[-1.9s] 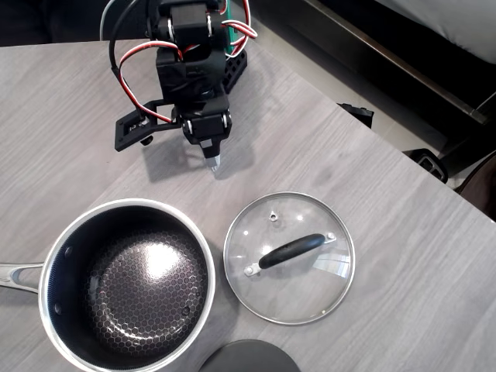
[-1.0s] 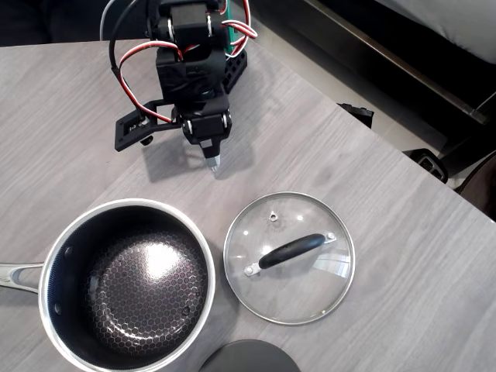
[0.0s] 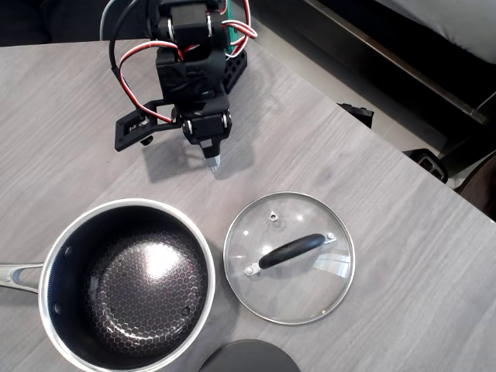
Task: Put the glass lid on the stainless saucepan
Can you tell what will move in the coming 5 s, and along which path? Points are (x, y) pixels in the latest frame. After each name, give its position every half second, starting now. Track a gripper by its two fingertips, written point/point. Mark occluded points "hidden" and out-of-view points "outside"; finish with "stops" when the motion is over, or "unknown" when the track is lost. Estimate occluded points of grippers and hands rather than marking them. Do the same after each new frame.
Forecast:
glass lid with black handle: (289, 258) (289, 258) (289, 258) (289, 258) (289, 258) (289, 258) (289, 258) (286, 253) (289, 269) (295, 298) (207, 290)
gripper: (212, 164)/(212, 164) (212, 164)/(212, 164) (206, 164)/(206, 164) (213, 163)/(213, 163) (232, 144)/(232, 144) (297, 211)/(297, 211) (293, 229)/(301, 248) (294, 239)/(300, 252) (311, 243)/(313, 246) (320, 257)/(322, 260) (207, 262)/(208, 265)

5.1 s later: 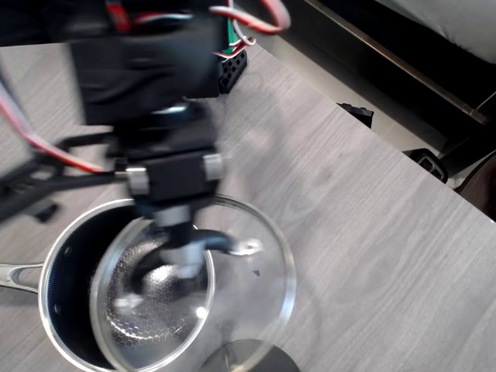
glass lid with black handle: (193, 288) (142, 266) (131, 284) (126, 286) stops
gripper: (189, 263)/(189, 267) (132, 255)/(131, 259) (122, 280)/(121, 284) (116, 284)/(114, 288) (114, 281)/(110, 295) (110, 258)/(105, 276) (215, 170)/(215, 170) (210, 168)/(210, 168) stops

